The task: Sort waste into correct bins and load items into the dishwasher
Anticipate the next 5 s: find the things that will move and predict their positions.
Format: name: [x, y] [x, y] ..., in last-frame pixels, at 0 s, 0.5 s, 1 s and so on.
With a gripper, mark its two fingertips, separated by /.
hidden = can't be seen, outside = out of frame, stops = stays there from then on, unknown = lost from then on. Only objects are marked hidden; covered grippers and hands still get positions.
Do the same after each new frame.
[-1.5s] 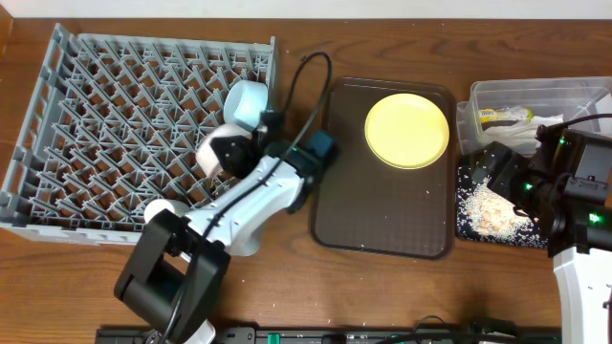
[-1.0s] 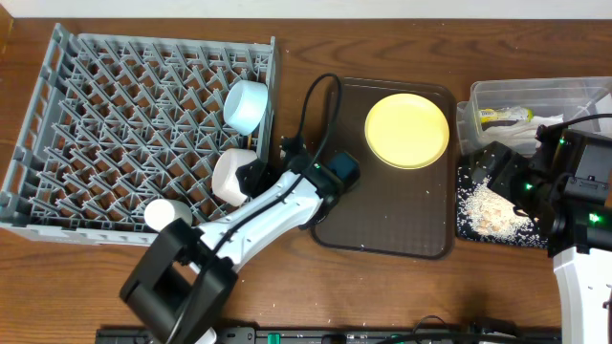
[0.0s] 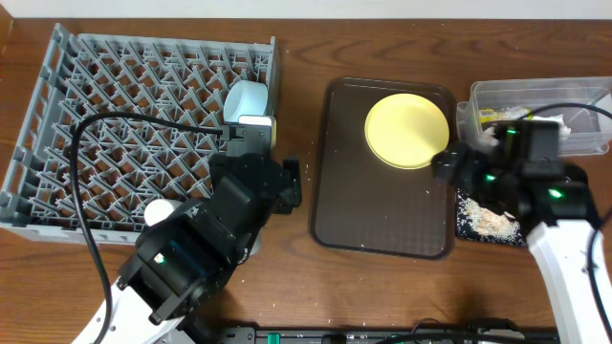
yellow plate: [406, 131] [397, 138] [389, 144] [380, 151] [351, 147] [344, 165] [337, 171] [281, 147] [229, 121] [210, 113] [202, 120]
robot's left gripper: [250, 150]/[295, 154] [257, 151]/[300, 154] [282, 160]/[321, 170] [263, 152]/[306, 153] [289, 148]/[329, 158] [288, 155]/[327, 168] [306, 158]/[309, 160] [254, 145]/[260, 146] [193, 123]/[199, 124] [199, 113]/[204, 116] [188, 117]/[193, 118]
robot's right gripper: [431, 160]/[470, 184] [403, 154]/[427, 174] [408, 170]/[419, 183] [411, 176]/[411, 176] [393, 146]/[393, 146] [378, 152]/[378, 152] [372, 151]/[376, 147] [452, 121]/[469, 130] [513, 137]/[532, 173] [520, 140]/[542, 177] [520, 140]/[542, 178]

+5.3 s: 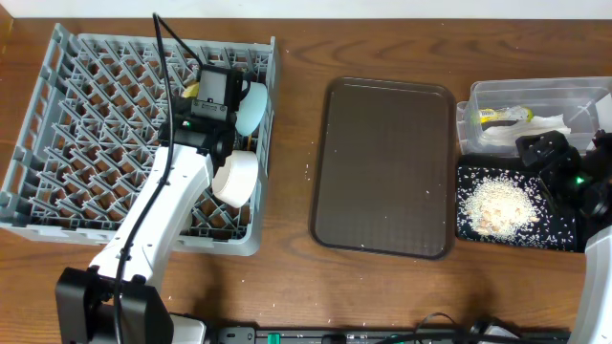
robot's left gripper: [177, 112]/[209, 123] [215, 117]/[263, 132] [235, 143]/[257, 149] [195, 139]/[254, 158] [166, 164]/[223, 171] [165, 192]/[219, 195] [164, 196]/[214, 193] stops
robot's right gripper: [520, 140]/[543, 178] [520, 140]/[543, 178] [520, 140]/[543, 178] [520, 140]/[543, 178] [521, 140]/[543, 178] [520, 140]/[543, 178] [520, 140]/[543, 178] [520, 140]/[542, 178] [520, 141]/[542, 178] [491, 155]/[532, 182] [452, 193]/[507, 189]

